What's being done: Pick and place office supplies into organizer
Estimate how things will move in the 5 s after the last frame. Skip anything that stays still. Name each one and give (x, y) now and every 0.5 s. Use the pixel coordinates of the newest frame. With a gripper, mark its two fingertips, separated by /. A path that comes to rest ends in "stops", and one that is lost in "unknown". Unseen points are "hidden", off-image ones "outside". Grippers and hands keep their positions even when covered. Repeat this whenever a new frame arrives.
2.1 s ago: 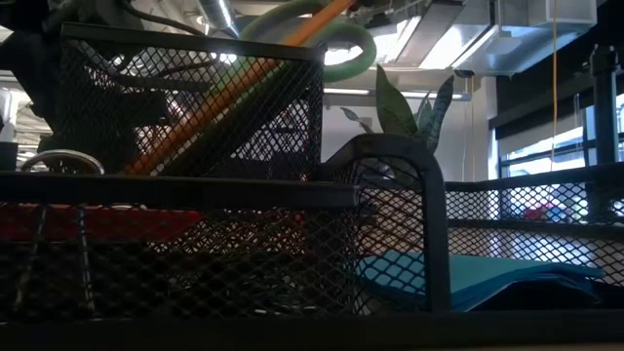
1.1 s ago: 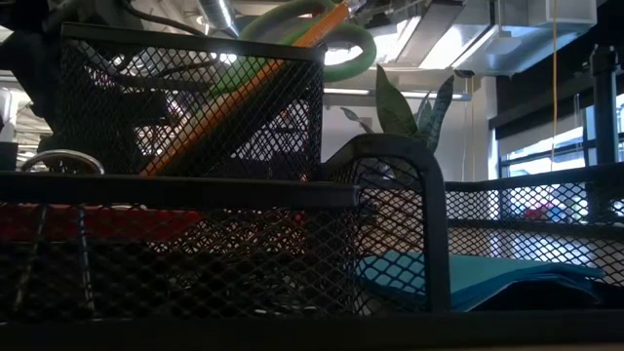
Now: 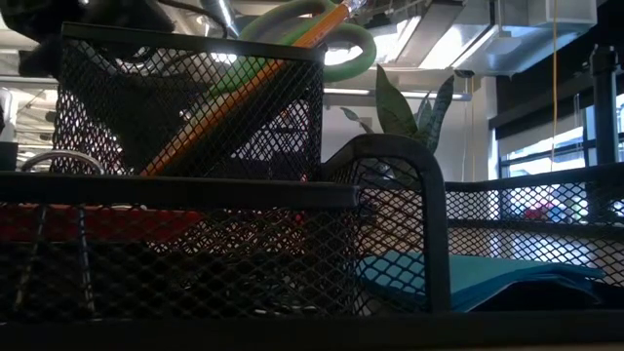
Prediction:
left gripper: (190, 177)/(171, 185) (203, 166)/(190, 171) (211, 160)/(197, 164) (207, 160)/(193, 164) (204, 161)/(190, 165) (201, 170)/(185, 174) (195, 191)/(175, 194) (196, 214)/(174, 216) (199, 220)/(175, 222) (199, 221)/(175, 223) (203, 228)/(178, 230)
right gripper: outside (399, 40)/(405, 46) (401, 39)/(406, 45) (400, 38)/(405, 44) (400, 43)/(405, 49) (406, 81)/(412, 87) (408, 139)/(414, 146) (395, 189)/(404, 197) (376, 234)/(386, 242) (363, 234)/(375, 243) (361, 234)/(373, 243)

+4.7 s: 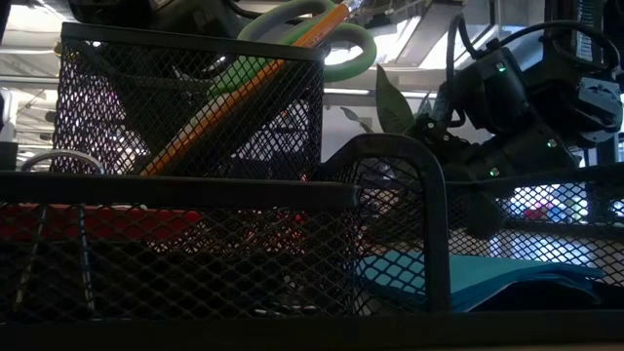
left gripper: (199, 222)/(175, 224) (205, 232)/(180, 234) (207, 237)/(181, 239) (207, 238)/(181, 240) (207, 238)/(184, 240) (205, 238)/(189, 240) (203, 238)/(193, 240) stops
right gripper: (361, 234)/(373, 243) (361, 234)/(373, 243) (361, 234)/(372, 243) (361, 234)/(372, 243) (361, 234)/(372, 243) (361, 234)/(372, 243) (361, 235)/(371, 243) (357, 235)/(365, 242) (353, 236)/(360, 242) (349, 236)/(355, 242) (347, 235)/(353, 241)

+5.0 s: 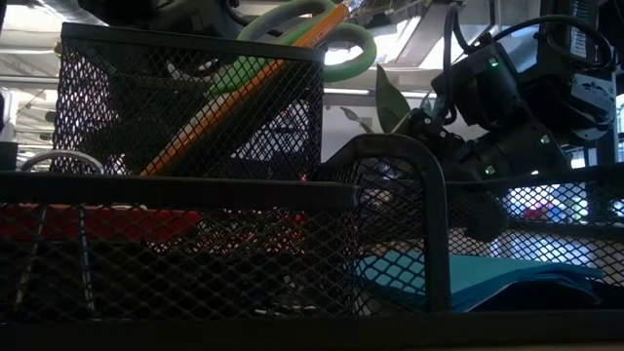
orange pencil: hidden hidden hidden hidden (278, 12) (253, 7) (239, 60) (235, 84) (233, 95) stops
left gripper: (203, 236)/(195, 238) (183, 200)/(175, 202) (169, 157)/(162, 166) (159, 122)/(152, 136) (162, 120)/(158, 135) (164, 119)/(160, 135) (164, 119)/(160, 135) (165, 118)/(160, 136) (167, 115)/(160, 141) (173, 115)/(161, 145) (186, 119)/(169, 137)
right gripper: (347, 235)/(353, 241) (336, 200)/(342, 206) outside outside outside outside outside (363, 17)/(372, 22) outside outside (428, 65)/(432, 71)

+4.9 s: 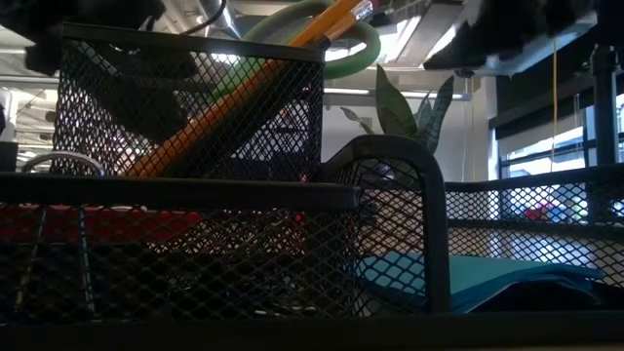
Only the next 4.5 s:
left gripper: (185, 122)/(168, 141) (189, 106)/(174, 119) (180, 106)/(169, 115) (167, 110)/(160, 117) (169, 114)/(162, 120) stops
right gripper: (422, 64)/(426, 69) (449, 70)/(454, 76) (464, 79)/(467, 86) (476, 90)/(478, 98) (474, 104)/(476, 112) stops

